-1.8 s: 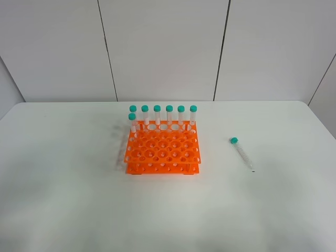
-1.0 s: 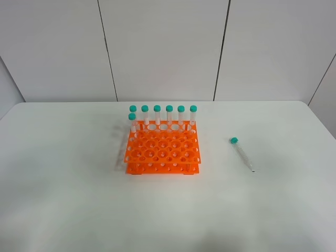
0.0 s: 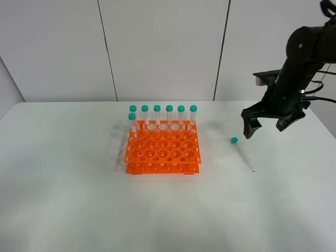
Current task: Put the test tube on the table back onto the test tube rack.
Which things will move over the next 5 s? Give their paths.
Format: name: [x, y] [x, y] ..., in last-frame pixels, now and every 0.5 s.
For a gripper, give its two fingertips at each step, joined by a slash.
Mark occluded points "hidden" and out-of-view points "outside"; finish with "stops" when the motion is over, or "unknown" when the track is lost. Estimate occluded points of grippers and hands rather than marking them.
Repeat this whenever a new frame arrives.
clear test tube with teal cap: [242, 153] [242, 153] [242, 153] [242, 153] [242, 153] [245, 151] [269, 118] [265, 115] [219, 136] [204, 136] [189, 129]
right gripper: [247, 138]/[280, 131] [244, 146]/[276, 138] [243, 144]/[276, 138] [238, 155]/[268, 149] [234, 164]/[263, 159] [246, 162]/[252, 160] [269, 131]/[275, 129] [267, 131]/[273, 128] [225, 153]/[230, 149] [210, 155]/[215, 150] [195, 148]/[200, 143]

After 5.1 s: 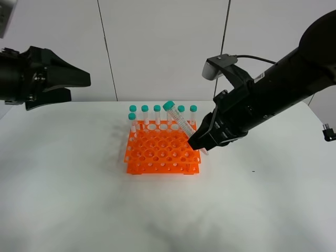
clear test tube with teal cap: [186, 128] [181, 126] [177, 125] [177, 125] [177, 126] [177, 126] [176, 125] stops
left gripper: [90, 80]/[70, 96] [132, 84]/[115, 102] [166, 87]/[151, 107] [173, 90]/[158, 110] [175, 88]/[159, 107] [175, 87]/[160, 105] [174, 89]/[160, 104] [171, 92]/[162, 101] [168, 94]/[163, 99] stops
right gripper: [192, 146]/[197, 142] [186, 144]/[192, 140] [182, 142]/[187, 138] [182, 142]/[187, 138] [182, 144]/[187, 139] [182, 144]/[187, 140] [181, 142]/[186, 138] [179, 141]/[184, 137] [181, 137]/[189, 133] [205, 124]/[227, 117] [230, 112]/[266, 100]

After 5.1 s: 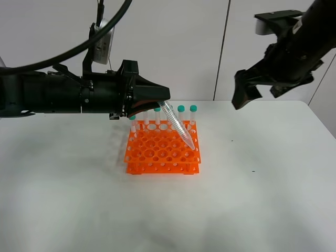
clear test tube with teal cap: [175, 123] [175, 123] [176, 123] [175, 121] [166, 106] [147, 93] [123, 94] [143, 105] [154, 111] [148, 113] [146, 113]
left gripper: [169, 93]/[164, 99] [169, 93]/[164, 99] [170, 93]/[165, 99] [169, 90]/[163, 96] [159, 73]/[154, 80] [142, 61]/[137, 67] [125, 73]/[121, 73] [150, 94]/[144, 90] [160, 103]/[154, 98] [153, 104]/[146, 100] [151, 104]/[145, 100]
right gripper: [236, 109]/[275, 97] [284, 119]/[326, 109] [311, 149]/[335, 142] outside outside outside outside outside outside outside outside

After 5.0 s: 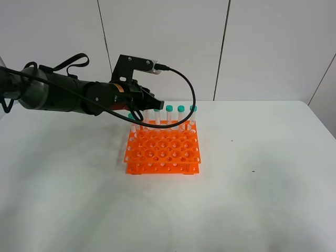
clear test tube with teal cap: [146, 113] [143, 115] [145, 119] [146, 123] [146, 125] [145, 126] [145, 126] stops
left gripper: [151, 104]/[145, 100] [147, 104]/[141, 99] [148, 108]/[142, 104] [150, 113]/[144, 109] [149, 115]/[143, 111] [149, 116]/[142, 112] [148, 117]/[142, 113] [148, 119]/[142, 115] stops

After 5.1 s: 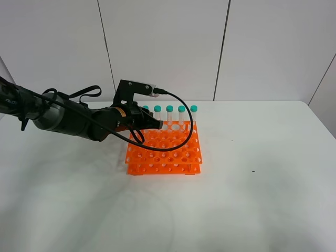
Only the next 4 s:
left gripper: [149, 120]/[142, 115] [152, 124]/[141, 113] [154, 122]/[143, 109] [154, 109]/[144, 95] [138, 117]/[122, 106] [108, 140]/[83, 135] [59, 151]/[29, 152] outside outside

